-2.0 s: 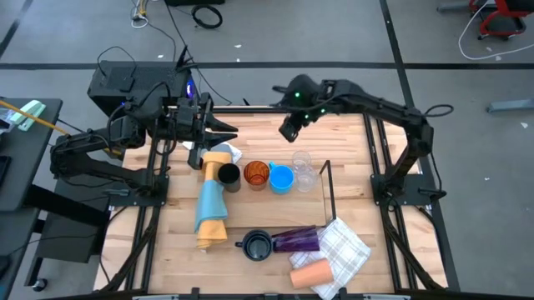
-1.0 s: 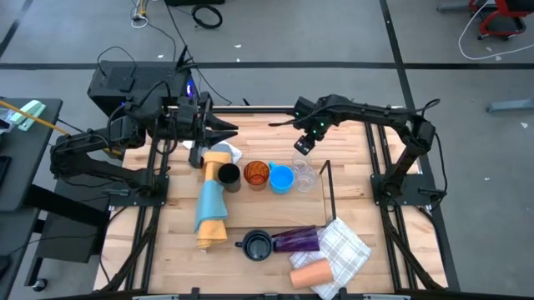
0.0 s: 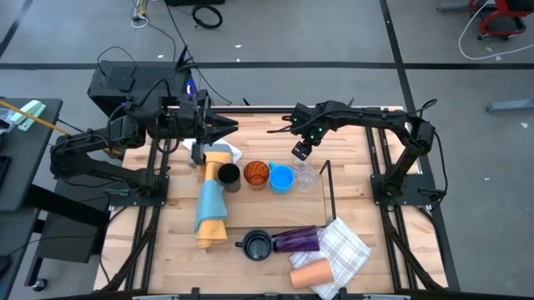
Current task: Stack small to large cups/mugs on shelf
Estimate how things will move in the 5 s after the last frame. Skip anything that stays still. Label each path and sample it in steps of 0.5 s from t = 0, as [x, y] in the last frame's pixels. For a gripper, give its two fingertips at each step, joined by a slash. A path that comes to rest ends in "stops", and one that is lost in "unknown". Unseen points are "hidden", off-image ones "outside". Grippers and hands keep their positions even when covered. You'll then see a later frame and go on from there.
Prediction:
clear plastic cup: [301, 162] [301, 162] [301, 162] [300, 156] [298, 143] [296, 130] [296, 136] [298, 173] [301, 199] [304, 207] [305, 206]
robot's left gripper: [239, 123]/[238, 127] [238, 122]/[238, 127] [238, 122]/[238, 127] [238, 122]/[238, 127] [238, 122]/[238, 127] [238, 123]/[238, 127] [239, 123]/[238, 127] [238, 116]/[238, 120] [237, 111]/[238, 115] stops
robot's right gripper: [300, 153]/[306, 145] [303, 159]/[309, 152] [301, 157]/[305, 153] [302, 155]/[302, 154] [304, 149]/[304, 149] [307, 134]/[307, 134] [297, 108]/[297, 108] [305, 157]/[305, 157] [307, 191]/[307, 191] [310, 195]/[310, 195] [312, 197]/[312, 197]

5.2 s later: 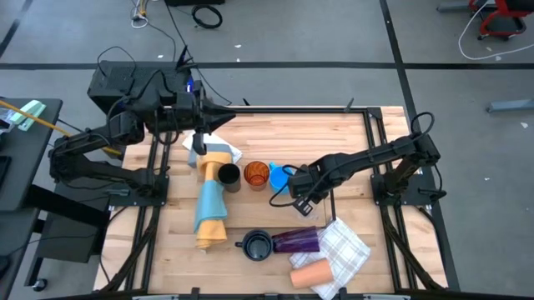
robot's right gripper: [312, 197]/[312, 197] [312, 195]/[312, 195] [311, 197]/[311, 197] [311, 200]/[311, 200] [311, 202]/[313, 200] [309, 202]/[314, 196] [305, 195]/[310, 189] [296, 197]/[300, 190] [329, 237]/[329, 228] [352, 267]/[354, 258] [316, 257]/[317, 248]

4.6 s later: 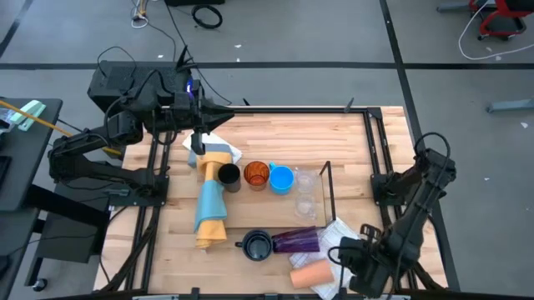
robot's left gripper: [234, 110]/[234, 114] [235, 113]/[235, 117] [237, 179]/[237, 182] [255, 188]/[255, 189] [276, 220]/[276, 221] [262, 225]/[262, 226] [255, 225]/[258, 233] [250, 224]/[254, 233] [247, 233]/[252, 242] [246, 237]/[250, 244] [245, 233]/[249, 240]
robot's right gripper: [353, 268]/[355, 259] [304, 245]/[306, 236] [296, 181]/[301, 174] [306, 87]/[313, 82] [311, 65]/[316, 58] [311, 64]/[317, 58] [310, 67]/[315, 61] stops

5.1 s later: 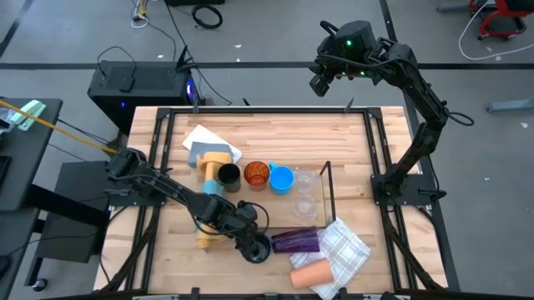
black mug: [255, 247] [255, 247] [255, 251] [257, 256] [261, 251] [265, 229] [270, 217] [275, 212] [277, 208] stops
robot's left gripper: [245, 233]/[250, 240] [246, 234]/[251, 242] [249, 239]/[253, 244] [253, 246]/[253, 247] [259, 240]/[260, 241] [260, 214]/[261, 215] [262, 203]/[263, 204] [267, 202]/[268, 203] stops

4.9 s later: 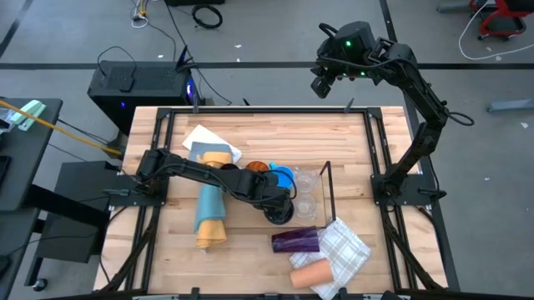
robot's left gripper: [269, 200]/[270, 201] [269, 198]/[273, 200] [271, 198]/[274, 200] [270, 200]/[273, 202] [269, 199]/[275, 203] [270, 197]/[276, 201] [284, 192]/[288, 197] [257, 166]/[259, 173] [236, 149]/[235, 152] [226, 161]/[226, 163] [207, 159]/[206, 161]
robot's right gripper: [311, 70]/[316, 64] [311, 70]/[316, 64] [311, 71]/[316, 64] [311, 72]/[316, 65] [310, 73]/[315, 66] [310, 73]/[315, 66] [311, 74]/[316, 68] [313, 85]/[318, 79] [302, 93]/[309, 88] [295, 127]/[302, 122] [290, 228]/[293, 221]

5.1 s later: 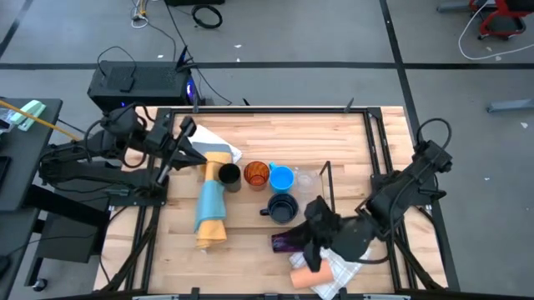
robot's right gripper: [284, 239]/[287, 232] [272, 240]/[275, 234] [287, 260]/[288, 252] [335, 292]/[336, 285] [335, 289]/[338, 284] [327, 278]/[331, 274] [328, 278]/[334, 271] [329, 278]/[335, 271] [328, 273]/[334, 266] [325, 266]/[332, 259] [328, 269]/[336, 263]

